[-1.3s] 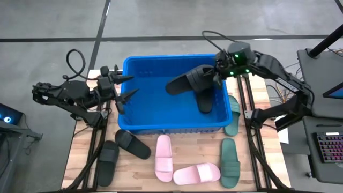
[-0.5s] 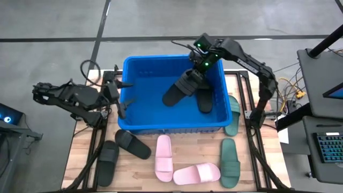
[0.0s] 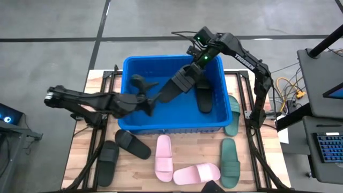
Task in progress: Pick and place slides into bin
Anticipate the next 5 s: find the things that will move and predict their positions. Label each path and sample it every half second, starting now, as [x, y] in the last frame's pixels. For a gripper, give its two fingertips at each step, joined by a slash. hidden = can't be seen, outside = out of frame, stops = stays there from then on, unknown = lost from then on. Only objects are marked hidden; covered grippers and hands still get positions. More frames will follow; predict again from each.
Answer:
black slide: [178, 84] [181, 85] [183, 86] [186, 87] [187, 87] [188, 87] [184, 83] stops
robot's left gripper: [160, 81]/[163, 91] [180, 87]/[180, 94] [183, 84]/[182, 91] [187, 82]/[185, 88] [187, 82]/[186, 85] [187, 82]/[187, 82] [183, 75]/[183, 75] [181, 72]/[181, 72] [177, 69]/[177, 69] [177, 71]/[177, 71] [182, 70]/[182, 70]
robot's right gripper: [185, 76]/[185, 76] [189, 78]/[189, 78] [189, 79]/[189, 79] [190, 80]/[190, 80] [190, 80]/[190, 80] [190, 79]/[190, 79] [191, 67]/[192, 65] [200, 53]/[202, 50] [216, 33]/[219, 31] [215, 40]/[217, 37] [214, 47]/[215, 44]

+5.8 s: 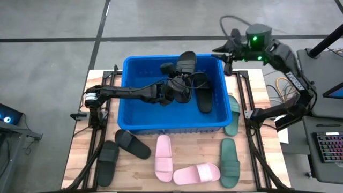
black slide: [185, 77] [185, 77] [186, 77] [186, 77] [186, 77] [185, 76] [186, 75] [186, 75] [185, 76] [187, 78] [188, 84]
robot's left gripper: [181, 66]/[181, 66] [181, 66]/[181, 66] [182, 65]/[182, 65] [182, 66]/[182, 66] [182, 66]/[182, 66] [183, 65]/[183, 65] [184, 65]/[184, 65] [184, 65]/[184, 66] [180, 61]/[183, 65] [167, 58]/[171, 63] [153, 55]/[156, 60]
robot's right gripper: [211, 56]/[212, 53] [204, 67]/[205, 64] [199, 78]/[200, 70] [193, 78]/[196, 71] [191, 76]/[193, 70] [191, 74]/[193, 68] [193, 68]/[194, 66] [194, 66]/[194, 66] [194, 66]/[194, 66] [195, 66]/[195, 66] [194, 72]/[194, 72]

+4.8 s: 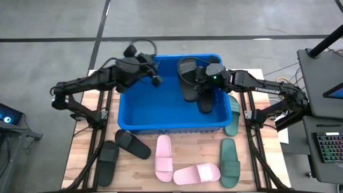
black slide: [189, 79] [188, 90] [185, 91] [185, 94] [186, 93] stops
robot's left gripper: [155, 54]/[159, 59] [149, 54]/[153, 59] [148, 53]/[152, 58] [147, 53]/[151, 57] [149, 54]/[153, 58] [151, 55]/[155, 60] [152, 55]/[156, 60] [150, 56]/[154, 61] [147, 55]/[151, 60] stops
robot's right gripper: [195, 69]/[195, 69] [193, 80]/[193, 80] [191, 81]/[191, 81] [189, 83]/[189, 83] [191, 84]/[191, 84] [193, 85]/[194, 83] [193, 85]/[194, 81] [187, 92]/[187, 89] stops

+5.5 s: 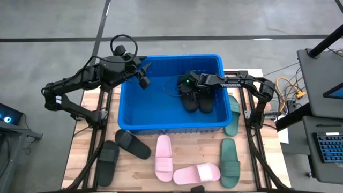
robot's left gripper: [146, 56]/[150, 61] [146, 56]/[150, 61] [146, 56]/[150, 61] [146, 56]/[150, 61] [146, 56]/[150, 61] [145, 56]/[149, 61] [140, 56]/[144, 61] [138, 68]/[140, 73] [130, 83]/[131, 89] [126, 88]/[126, 93] [125, 88]/[125, 93]
robot's right gripper: [186, 88]/[186, 86] [187, 84]/[187, 83] [189, 85]/[189, 85] [189, 87]/[190, 85] [191, 89]/[191, 85] [183, 80]/[185, 76] [181, 70]/[183, 65] [204, 79]/[204, 75] [206, 90]/[206, 87] [199, 93]/[199, 91] [194, 100]/[193, 97]

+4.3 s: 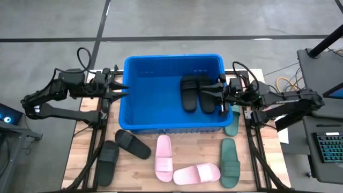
robot's right gripper: [201, 91]/[201, 88] [196, 97]/[195, 95] [195, 110]/[195, 104] [203, 123]/[204, 118] [211, 137]/[211, 131] [215, 146]/[217, 140] [220, 153]/[223, 148] [221, 155]/[223, 150] [222, 155]/[225, 150] [222, 159]/[225, 154] [219, 162]/[222, 156]

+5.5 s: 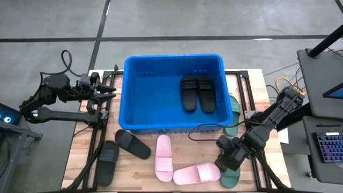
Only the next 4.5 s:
green slide: [230, 164] [230, 164] [230, 164] [230, 164] [230, 164] [230, 164] [231, 165] [229, 162] [223, 155] [218, 150]
robot's right gripper: [219, 162]/[223, 157] [219, 158]/[223, 152] [226, 161]/[228, 156] [228, 163]/[229, 156] [231, 168]/[231, 162] [230, 171]/[229, 165] [230, 169]/[230, 169] [233, 168]/[233, 168] [232, 166]/[232, 166] [215, 154]/[215, 154]

